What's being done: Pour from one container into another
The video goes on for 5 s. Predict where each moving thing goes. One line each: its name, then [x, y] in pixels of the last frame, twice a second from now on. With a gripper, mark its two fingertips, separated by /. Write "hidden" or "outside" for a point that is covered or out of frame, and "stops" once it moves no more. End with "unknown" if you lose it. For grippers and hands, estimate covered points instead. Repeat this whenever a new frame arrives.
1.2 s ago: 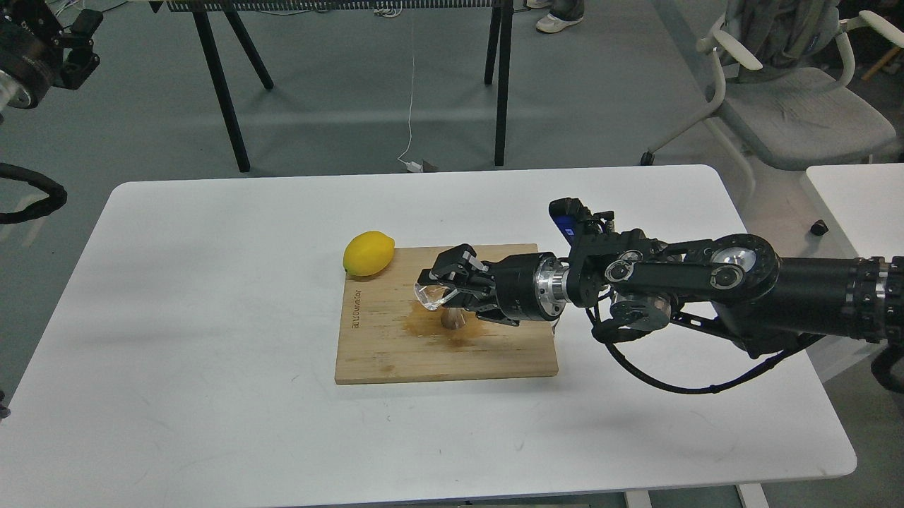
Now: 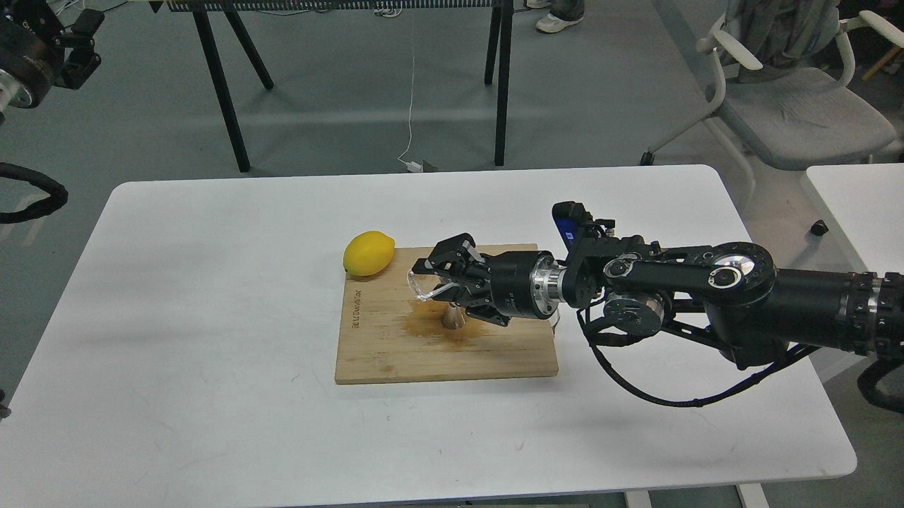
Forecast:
small clear glass beaker: [431, 284] [428, 280] [426, 276] [481, 247] [558, 207] [625, 224] [663, 265] [673, 288] [667, 294] stops
robot's left gripper: outside/[98, 14] outside/[98, 14] outside/[99, 14] outside/[98, 13] outside/[95, 3] outside outside stops
robot's right gripper: [425, 278]/[425, 279] [423, 274]/[423, 275] [423, 271]/[423, 273] [422, 273]/[423, 273] [524, 203]/[525, 203] [663, 226]/[664, 226] [686, 272]/[688, 272] [656, 293]/[664, 293] [645, 303]/[684, 301] [639, 285]/[684, 283] [668, 194]/[715, 199]

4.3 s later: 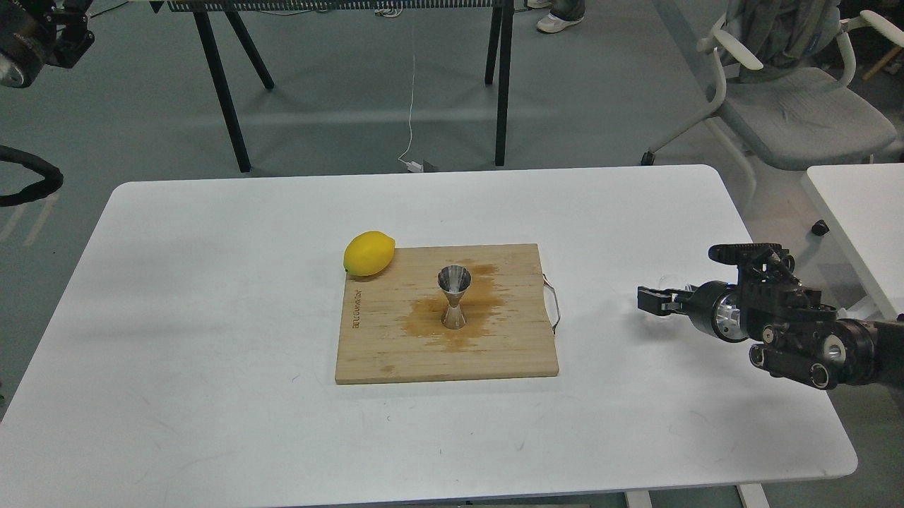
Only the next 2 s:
robot's left gripper: outside outside outside/[131, 5] outside/[199, 51] [174, 70]/[208, 123]
robot's right gripper: [640, 293]/[685, 292] [661, 246]/[708, 246] [710, 58]/[729, 102] [824, 68]/[759, 119] [810, 100]/[743, 146]

